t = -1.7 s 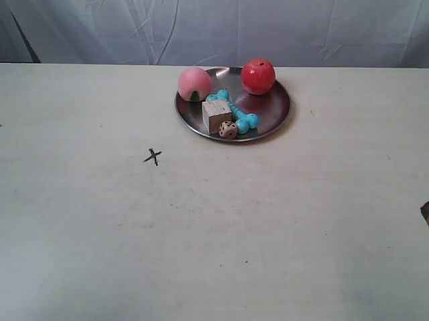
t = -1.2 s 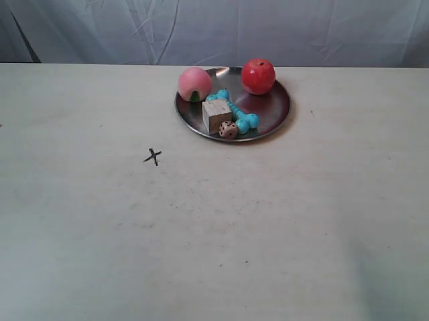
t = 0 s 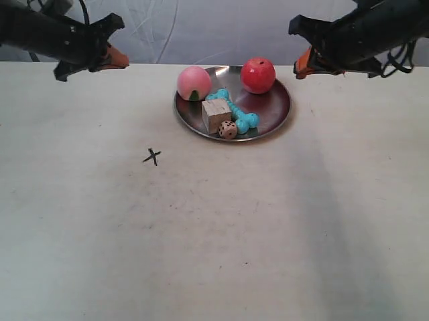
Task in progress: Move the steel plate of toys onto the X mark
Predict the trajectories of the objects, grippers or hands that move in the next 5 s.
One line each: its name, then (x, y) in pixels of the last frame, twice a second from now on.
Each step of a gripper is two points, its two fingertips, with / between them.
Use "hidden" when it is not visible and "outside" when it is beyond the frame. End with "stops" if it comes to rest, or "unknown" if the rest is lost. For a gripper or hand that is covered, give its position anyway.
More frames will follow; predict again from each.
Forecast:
wooden cube: (217, 116) (217, 116) (217, 116) (217, 116) (219, 115) (216, 115) (213, 116) (212, 116) (210, 116) (207, 116) (205, 116)
turquoise toy bone: (233, 110) (233, 110) (233, 110) (234, 110) (236, 109) (233, 109) (230, 110) (229, 110) (228, 111) (225, 112) (224, 112)
small wooden die: (228, 130) (228, 130) (228, 130) (228, 130) (231, 129) (228, 129) (224, 130) (222, 130) (220, 131) (216, 132) (214, 132)
robot's left gripper: (127, 62)/(127, 62) (168, 69)/(168, 68) (175, 107)/(182, 101) (167, 108)/(176, 103) (171, 109)/(180, 106) (168, 110)/(178, 107) (161, 107)/(172, 104) (156, 100)/(167, 96) (166, 103)/(177, 100) (152, 104)/(167, 98) (152, 104)/(170, 96)
robot's right gripper: (297, 70)/(297, 70) (294, 80)/(294, 80) (289, 78)/(303, 87) (285, 95)/(301, 106) (272, 102)/(288, 112) (270, 102)/(286, 113) (267, 105)/(284, 116) (267, 106)/(283, 116) (267, 108)/(283, 118) (265, 110)/(281, 120) (264, 112)/(280, 122)

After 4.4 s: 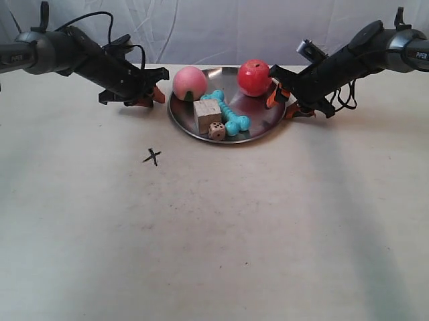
round steel plate: (227, 105) (226, 105) (225, 106) (226, 107) (223, 109) (208, 111) (178, 112) (140, 121) (137, 148) (137, 151) (138, 154)
pink toy peach: (190, 84) (189, 83) (189, 83) (192, 83) (189, 84) (171, 85) (138, 84) (95, 94) (87, 128) (90, 129) (95, 133)
red toy apple: (254, 78) (254, 79) (255, 80) (257, 81) (255, 82) (241, 83) (213, 80) (178, 83) (166, 106) (168, 112) (162, 117)
wooden cube: (207, 116) (205, 116) (204, 116) (205, 117) (201, 119) (183, 123) (152, 125) (114, 140) (111, 171) stops
turquoise toy bone: (225, 112) (224, 112) (223, 112) (224, 114) (220, 117) (204, 119) (175, 121) (139, 132) (136, 159) (136, 162) (137, 165)
small wooden die: (217, 132) (214, 132) (213, 132) (213, 133) (208, 137) (191, 142) (161, 145) (127, 161) (127, 191) stops
robot's left gripper: (155, 103)/(166, 99) (151, 104)/(169, 97) (168, 108)/(187, 101) (178, 108)/(184, 105) (178, 110)/(180, 109) (154, 107)/(156, 106) (121, 110)/(123, 109) (74, 133)/(77, 132) (70, 167)/(75, 166) (71, 166)/(75, 165) (68, 160)/(82, 157)
robot's right gripper: (265, 109)/(281, 120) (264, 112)/(280, 122) (264, 112)/(280, 123) (269, 119)/(279, 125) (272, 126)/(275, 128) (254, 124)/(256, 125) (230, 127)/(231, 128) (203, 136)/(205, 137) (202, 153)/(204, 153) (201, 164)/(204, 165) (204, 162)/(207, 163)

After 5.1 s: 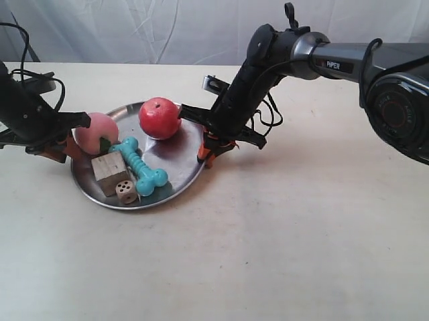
wooden cube: (111, 173) (120, 173) stops
small wooden die: (126, 192) (135, 191) stops
robot's left gripper: (67, 160)/(82, 157) (70, 159)/(78, 158) (64, 145)/(71, 144) (57, 123)/(57, 123) (15, 90)/(15, 90) outside outside outside outside outside outside
robot's right gripper: (205, 162)/(208, 163) (203, 160)/(227, 165) (212, 142)/(238, 145) (232, 141)/(233, 141) (232, 89)/(232, 89) (283, 57)/(283, 57) (356, 133)/(356, 133) (388, 141)/(388, 141) (371, 105)/(371, 105) outside outside

